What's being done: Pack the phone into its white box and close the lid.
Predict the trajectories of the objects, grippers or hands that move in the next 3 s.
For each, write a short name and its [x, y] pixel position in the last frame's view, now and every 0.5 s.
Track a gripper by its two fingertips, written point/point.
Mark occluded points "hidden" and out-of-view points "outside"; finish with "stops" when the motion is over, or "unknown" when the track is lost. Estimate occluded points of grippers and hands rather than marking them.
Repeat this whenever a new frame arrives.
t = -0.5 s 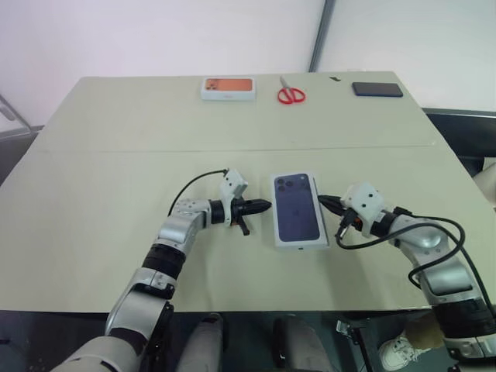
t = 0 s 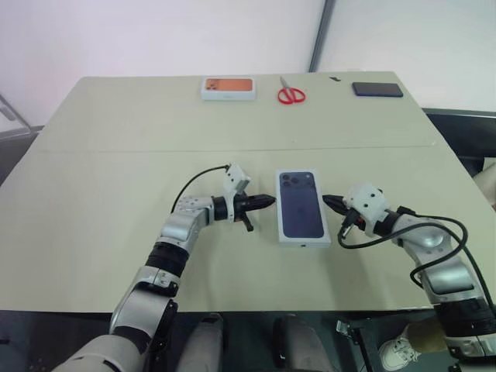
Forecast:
left gripper: [276, 199]/[275, 201] [278, 199]/[278, 201] [279, 198]/[278, 199] [276, 191]/[276, 193] [277, 176]/[277, 177] [298, 202]/[298, 204] [258, 171]/[271, 187]
right gripper: [322, 196]/[323, 198] [326, 199]/[327, 203] [329, 202]/[330, 206] [336, 198]/[336, 201] [340, 171]/[339, 173] [312, 206]/[311, 208] [319, 178]/[305, 198]

